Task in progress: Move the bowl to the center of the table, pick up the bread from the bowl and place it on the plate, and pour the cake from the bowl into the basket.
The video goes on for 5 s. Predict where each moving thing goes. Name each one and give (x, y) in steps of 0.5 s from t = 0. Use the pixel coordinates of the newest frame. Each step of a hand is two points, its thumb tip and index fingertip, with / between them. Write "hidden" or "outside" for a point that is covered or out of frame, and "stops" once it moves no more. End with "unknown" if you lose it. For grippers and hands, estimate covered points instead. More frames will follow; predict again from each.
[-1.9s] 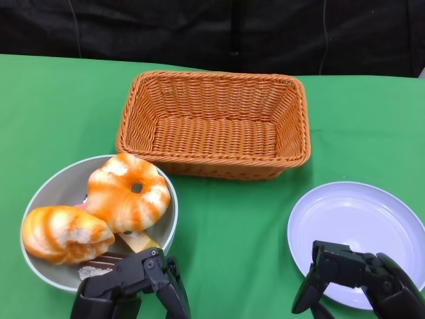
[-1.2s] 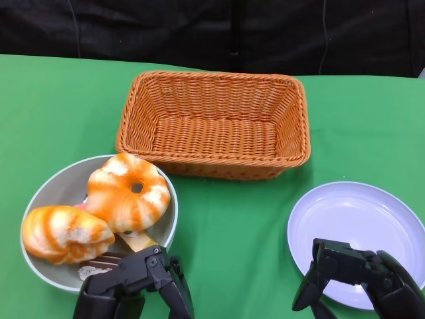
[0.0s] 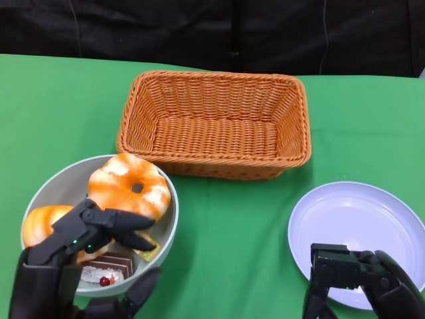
grey bowl: (100, 225) (100, 225) (100, 225) (100, 225) (100, 225) (100, 225) (100, 225) (120, 225) (156, 224) (187, 226) (211, 228)
plump orange-striped bread: (67, 235) (67, 235) (67, 235) (67, 235) (67, 235) (68, 236) (74, 234) (88, 233) (124, 228) (155, 229) (179, 232)
orange ring-shaped bread: (128, 193) (128, 193) (128, 193) (128, 193) (128, 193) (128, 193) (129, 193) (147, 192) (180, 192) (208, 193) (229, 194)
chocolate cake slice: (106, 269) (106, 269) (106, 269) (106, 269) (106, 269) (106, 269) (106, 269) (127, 269) (156, 269) (187, 271) (213, 272)
yellow cake slice: (138, 242) (138, 242) (138, 242) (138, 242) (138, 242) (138, 242) (139, 242) (157, 241) (185, 242) (214, 243) (237, 243)
salmon striped cake slice: hidden (92, 214) (92, 214) (92, 214) (92, 214) (92, 214) (92, 214) (112, 212) (145, 209) (176, 209) (199, 212)
left black robot hand: (158, 269)/(155, 221) (112, 249)/(80, 153) (65, 227)/(22, 136) (52, 220)/(8, 151) (42, 216)/(1, 163) (38, 213)/(4, 173) (46, 209)/(34, 180) (46, 205)/(55, 183) (69, 200)/(84, 180) (95, 202)/(112, 184) (118, 204)/(135, 190)
right black robot hand: (321, 306)/(305, 318) (323, 307)/(306, 318) (323, 307)/(306, 318) (327, 308)/(310, 318) (330, 309)/(313, 318) stops

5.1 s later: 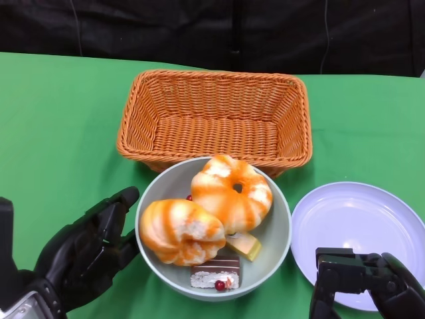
grey bowl: (213, 229) (218, 230) (219, 230) (219, 230) (224, 230) (234, 231) (235, 230) (236, 230) (238, 236) (240, 242) (240, 242)
plump orange-striped bread: (181, 232) (187, 234) (189, 234) (189, 234) (193, 235) (205, 236) (207, 238) (210, 240) (218, 243) (227, 246) (235, 218)
orange ring-shaped bread: (231, 194) (235, 195) (236, 195) (236, 195) (240, 195) (250, 195) (251, 198) (252, 201) (255, 203) (257, 205) (257, 196)
chocolate cake slice: (215, 272) (221, 273) (224, 273) (224, 273) (227, 273) (238, 274) (239, 274) (240, 274) (247, 278) (254, 282) (255, 282)
yellow cake slice: (239, 243) (245, 243) (246, 243) (247, 243) (251, 243) (260, 244) hidden hidden hidden hidden hidden
salmon striped cake slice: (201, 212) (205, 213) (206, 213) (206, 213) (210, 213) (220, 214) (223, 216) (225, 217) hidden hidden hidden
left black robot hand: (121, 203)/(137, 190) (127, 205)/(131, 185) (136, 214)/(131, 183) (144, 225)/(135, 185) (151, 228)/(148, 188) (159, 229)/(161, 192) (160, 223)/(155, 186) (160, 217)/(149, 180) (161, 218)/(152, 181) (163, 220)/(156, 183) (163, 221)/(157, 183)
right black robot hand: (329, 310)/(313, 318) (318, 285)/(296, 271) (286, 272)/(262, 233) (248, 276)/(221, 219) (210, 277)/(180, 217) (208, 264)/(177, 197) (218, 255)/(190, 206) (229, 246)/(203, 215) (241, 238)/(216, 220) (253, 230)/(228, 225) (265, 205)/(241, 196)

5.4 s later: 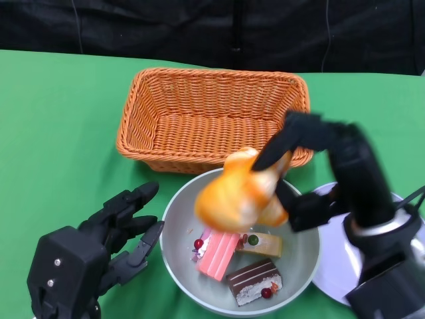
plump orange-striped bread: (242, 193) (261, 164) (276, 145) (296, 133) (325, 123) (341, 133) (358, 158) (372, 180) (360, 204) (343, 225) (343, 225)
orange ring-shaped bread: (257, 188) (249, 205) (244, 215) stops
left black robot hand: (163, 221)/(158, 183) (162, 222)/(157, 184) (161, 223)/(156, 185) (161, 223)/(156, 185) (161, 223)/(156, 186) (161, 224)/(156, 186) (161, 227)/(155, 189) (163, 227)/(157, 190) (167, 227)/(161, 189) (169, 228)/(163, 190) (169, 229)/(162, 192)
right black robot hand: (276, 182)/(252, 169) (299, 154)/(278, 141) (317, 136)/(297, 123) (336, 125)/(319, 111) (362, 114)/(345, 103) (376, 124)/(355, 113) (387, 149)/(362, 139) (389, 178)/(369, 171) (388, 190)/(376, 189) (389, 191)/(379, 197) (383, 192)/(365, 204)

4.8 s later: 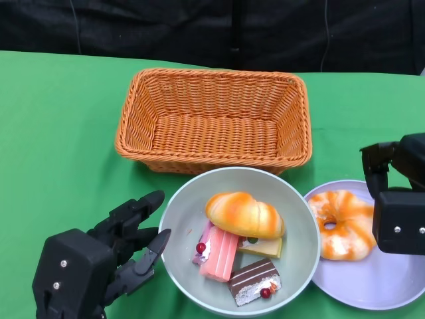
grey bowl: (240, 242) (240, 242) (240, 242) (240, 242) (239, 235) (239, 232) (241, 233) (242, 235) (242, 235) (243, 236) (244, 238)
orange ring-shaped bread: (244, 215) (244, 215) (244, 215) (244, 215) (240, 205) (237, 201) (239, 205) (240, 210) (240, 209) (242, 211) (248, 202)
chocolate cake slice: (255, 282) (255, 282) (255, 282) (255, 282) (259, 273) (263, 269) (264, 270) (266, 272) stops
yellow cake slice: (258, 245) (258, 245) (258, 245) (258, 245) (257, 236) (257, 232) (257, 233) stops
left black robot hand: (170, 229)/(163, 192) (168, 228)/(161, 192) (169, 228)/(162, 191) (172, 228)/(165, 190) (176, 229)/(169, 191) (179, 230)/(172, 191) stops
right black robot hand: (389, 191)/(377, 198) (368, 192)/(342, 189) (334, 200)/(301, 163) (287, 236)/(250, 186) (256, 257)/(220, 205) (249, 255)/(216, 199) (246, 251)/(215, 194) (243, 248)/(214, 188) (240, 243)/(212, 186) (239, 238)/(212, 196) (248, 225)/(224, 195)

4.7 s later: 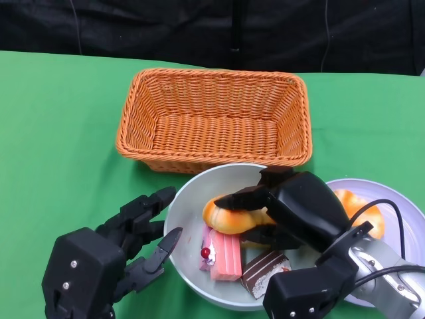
plump orange-striped bread: (346, 223) (346, 223) (346, 223) (346, 223) (346, 223) (346, 223) (344, 222) (331, 215) stops
orange ring-shaped bread: (244, 213) (250, 195) (270, 179) (313, 169) (372, 166) (395, 185) (392, 210) (369, 218) (372, 223) (375, 226) (375, 227)
lavender plate: (367, 243) (367, 243) (367, 243) (367, 243) (367, 243) (367, 243) (365, 240) (359, 227) stops
left black robot hand: (182, 228)/(175, 189) (180, 230)/(174, 191) (179, 232)/(172, 193) (179, 233)/(172, 193) (178, 232)/(172, 192) (175, 231)/(169, 192) (175, 231)/(169, 191) (175, 231)/(169, 191) (175, 231)/(169, 192) (173, 240)/(174, 198) (168, 261)/(186, 211)
right black robot hand: (240, 236)/(214, 203) (253, 217)/(230, 189) (278, 201)/(256, 177) (321, 190)/(300, 165) (374, 189)/(352, 161) (394, 204)/(373, 178) (389, 231)/(366, 198) (375, 261)/(339, 193) (371, 275)/(328, 194) (366, 273)/(324, 195) (361, 247)/(331, 194)

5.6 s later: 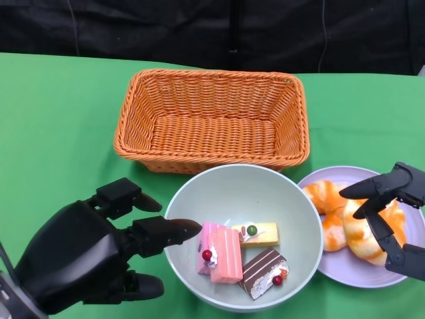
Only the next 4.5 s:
grey bowl: (244, 239) (244, 239) (244, 239) (243, 239) (244, 237) (239, 235) (228, 232) (228, 234) (236, 221) (252, 207)
chocolate cake slice: (267, 274) (267, 274) (267, 274) (266, 274) (266, 272) (264, 267) (257, 260) (258, 262) (276, 246) (294, 230)
yellow cake slice: (256, 235) (256, 235) (256, 235) (255, 235) (256, 233) (252, 229) (239, 225) (239, 228) (252, 218) (268, 204)
salmon striped cake slice: (226, 256) (226, 256) (226, 256) (225, 256) (226, 255) (224, 254) (218, 254) (218, 256) (229, 245) (244, 231)
bright pink cake slice: (212, 249) (212, 249) (212, 249) (211, 249) (212, 247) (210, 246) (201, 249) (200, 253) (203, 251) hidden
left black robot hand: (163, 287)/(201, 228) (171, 292)/(215, 253) (168, 294)/(209, 268) (175, 301)/(211, 282) (182, 297)/(211, 285) (185, 299)/(211, 288) (190, 304)/(212, 292) (191, 308)/(212, 291) (204, 299)/(223, 268) (220, 286)/(238, 251)
right black robot hand: (354, 216)/(339, 193) (355, 215)/(345, 186) (353, 219)/(345, 186) (353, 221)/(344, 186) (353, 221)/(343, 188) (352, 220)/(343, 189) (350, 217)/(342, 188) (351, 215)/(345, 186) (355, 213)/(350, 185) (356, 213)/(351, 185)

